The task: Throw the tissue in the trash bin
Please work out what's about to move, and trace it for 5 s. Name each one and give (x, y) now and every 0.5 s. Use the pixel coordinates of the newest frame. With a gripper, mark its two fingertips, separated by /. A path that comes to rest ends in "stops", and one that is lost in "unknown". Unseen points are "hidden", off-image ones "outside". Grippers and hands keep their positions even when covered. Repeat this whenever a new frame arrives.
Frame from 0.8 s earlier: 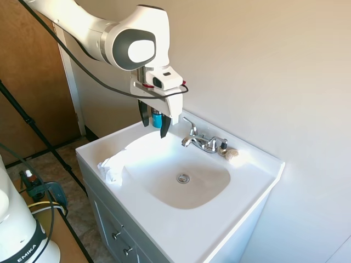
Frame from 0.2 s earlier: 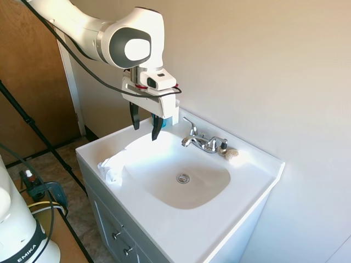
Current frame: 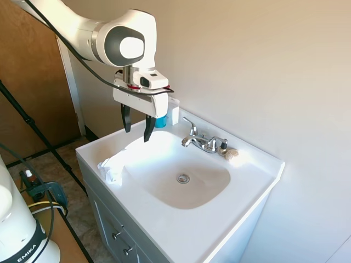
crumpled white tissue: (112, 168) (112, 168) (112, 168) (111, 168) (114, 169) (118, 162) (122, 152) (118, 137) (114, 122) (111, 111) hidden
gripper: (146, 140)/(129, 131) (130, 154)/(112, 147) (121, 167)/(103, 159) (121, 174)/(104, 166) (120, 173)/(108, 166) (120, 171)/(114, 168) (121, 151)/(121, 151) (112, 117)/(112, 117) (104, 109)/(104, 109) (108, 113)/(108, 113) (109, 115)/(103, 114)

